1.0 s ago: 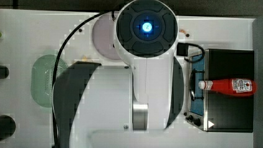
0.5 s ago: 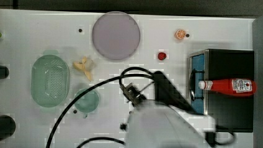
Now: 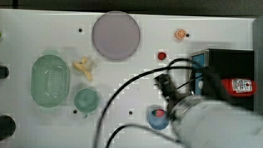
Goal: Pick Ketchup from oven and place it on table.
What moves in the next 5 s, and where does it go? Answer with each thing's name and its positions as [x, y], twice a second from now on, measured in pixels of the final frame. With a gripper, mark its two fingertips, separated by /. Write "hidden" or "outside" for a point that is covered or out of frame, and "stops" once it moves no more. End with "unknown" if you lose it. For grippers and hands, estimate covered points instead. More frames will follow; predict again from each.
red ketchup bottle: [230, 87] [230, 87] [230, 87] [230, 87] [230, 87] [231, 86] [237, 80] [240, 75] [196, 75] hidden [117, 90]
gripper: [180, 114]/[164, 85] [225, 102]/[221, 75] [245, 106]/[245, 83] [242, 102]/[244, 80] [236, 96]/[238, 75] [236, 94]/[238, 79] [246, 90]/[248, 74] [254, 84]/[253, 64] [210, 72]/[202, 51] [132, 72]/[120, 59] [133, 87]/[123, 77]

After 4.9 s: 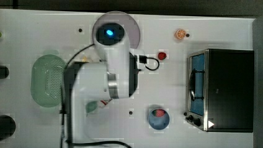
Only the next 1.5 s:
gripper: [128, 84]/[117, 74] [147, 89]/[139, 78] [146, 98]/[136, 85] [140, 80]/[128, 65]

